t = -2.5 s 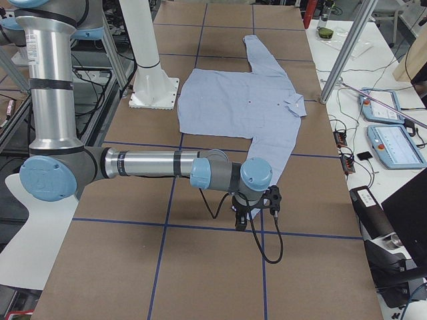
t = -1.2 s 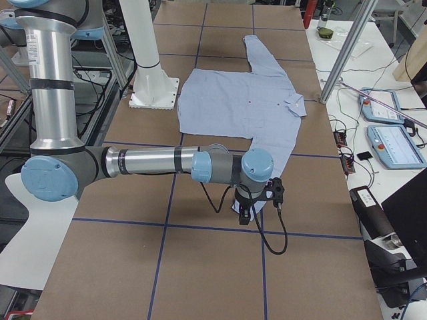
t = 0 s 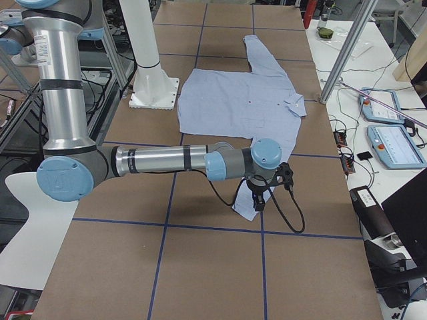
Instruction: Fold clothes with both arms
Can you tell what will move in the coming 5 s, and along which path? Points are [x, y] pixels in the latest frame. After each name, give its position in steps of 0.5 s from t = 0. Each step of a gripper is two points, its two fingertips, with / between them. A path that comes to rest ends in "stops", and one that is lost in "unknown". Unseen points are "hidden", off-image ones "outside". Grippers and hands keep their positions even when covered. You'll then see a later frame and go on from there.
robot's right gripper: [252, 184]/[256, 206] [252, 195]/[255, 217] [248, 192]/[245, 212] [243, 196]/[241, 215] [240, 201]/[238, 218] [240, 204]/[239, 215] [239, 203]/[237, 214] [237, 204]/[236, 213] [237, 206]/[236, 213] [237, 209]/[237, 209] [240, 200]/[240, 200]

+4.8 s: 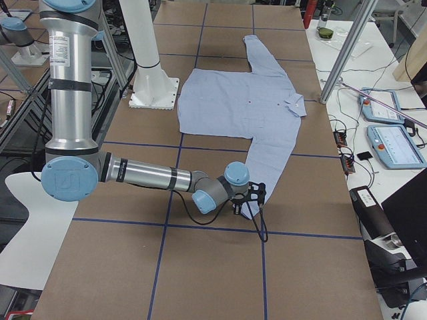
light blue shirt: [246, 113] [246, 111] [245, 108] [243, 103] [242, 101] stops
robot's right gripper: [239, 206]/[239, 206] [243, 186]/[243, 186] [255, 140]/[255, 140] [261, 99]/[261, 99] [269, 79]/[269, 79] [274, 69]/[274, 69] [274, 66]/[274, 66] [270, 65]/[270, 65] [265, 60]/[265, 60] [263, 66]/[263, 66] [261, 71]/[261, 71]

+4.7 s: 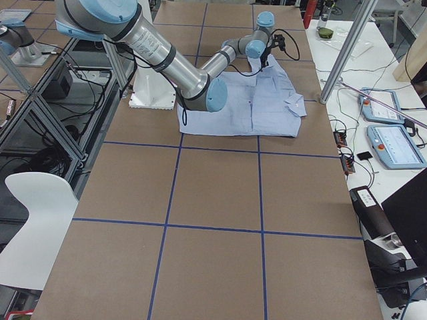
robot's left gripper: outside outside outside outside [253, 8]/[252, 12] [247, 22]/[248, 27] [248, 28]/[250, 33] [250, 31]/[252, 35] stops
robot's right gripper: [263, 67]/[263, 67] [260, 72]/[260, 72] [258, 67]/[259, 71] [254, 58]/[257, 68] [255, 69]/[257, 80] [249, 76]/[251, 87] stops

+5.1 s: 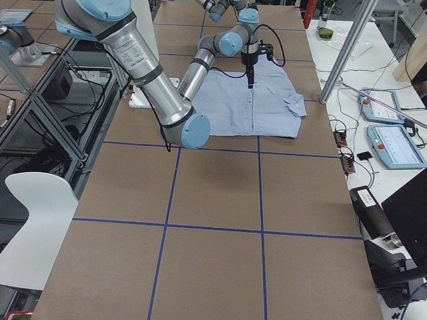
robot's left gripper: [250, 33]/[251, 35] [250, 33]/[251, 36] [250, 34]/[250, 36] [249, 34]/[250, 36] [250, 35]/[250, 35] [251, 34]/[251, 34] [255, 32]/[255, 32] [261, 39]/[261, 39] [267, 53]/[267, 53] [272, 67]/[272, 67] [273, 73]/[273, 73]
robot's right gripper: [249, 77]/[250, 88] [249, 77]/[251, 88] [249, 77]/[251, 88] [249, 77]/[251, 88] [249, 77]/[250, 89] [248, 78]/[249, 90] [245, 82]/[246, 94] [240, 89]/[241, 101] [237, 101]/[238, 114] [237, 109]/[239, 123] [237, 110]/[239, 124]

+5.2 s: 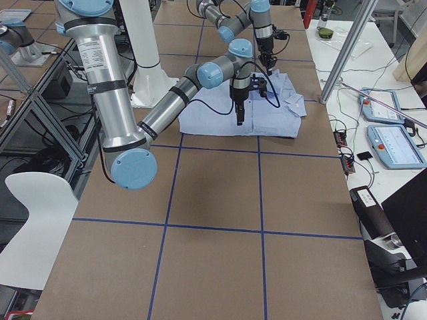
robot's left gripper: [270, 75]/[270, 75] [262, 81]/[262, 81] [256, 86]/[256, 86] [247, 98]/[247, 98] [246, 102]/[246, 103] [239, 88]/[243, 90] [235, 66]/[237, 69] [234, 57]/[236, 60] stops
robot's right gripper: [237, 110]/[240, 125] [238, 112]/[240, 126] [238, 114]/[240, 128] [239, 113]/[241, 127] [239, 113]/[241, 127] [238, 111]/[240, 126] [225, 115]/[226, 130] [212, 122]/[212, 137] [201, 123]/[199, 137] [193, 123]/[191, 136] [191, 124]/[189, 136]

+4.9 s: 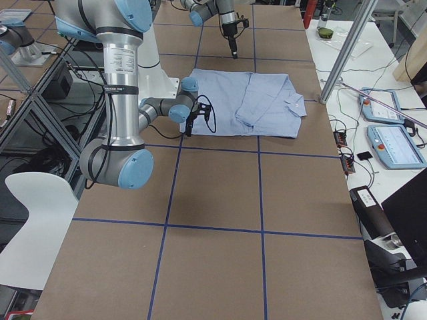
robot's left gripper: [234, 56]/[236, 59] [234, 56]/[235, 59] [234, 56]/[236, 59] [234, 56]/[236, 59] [235, 55]/[236, 59] [235, 55]/[237, 59] [234, 55]/[236, 59] [227, 56]/[229, 61] [214, 63]/[214, 70] [207, 67]/[207, 73] [206, 68]/[205, 74]
robot's right gripper: [192, 124]/[189, 136] [191, 126]/[189, 138] [189, 129]/[188, 136] [189, 130]/[188, 136] [189, 131]/[188, 134] [189, 130]/[189, 131] [189, 129]/[189, 129] [191, 128]/[191, 128] [193, 123]/[193, 123] stops

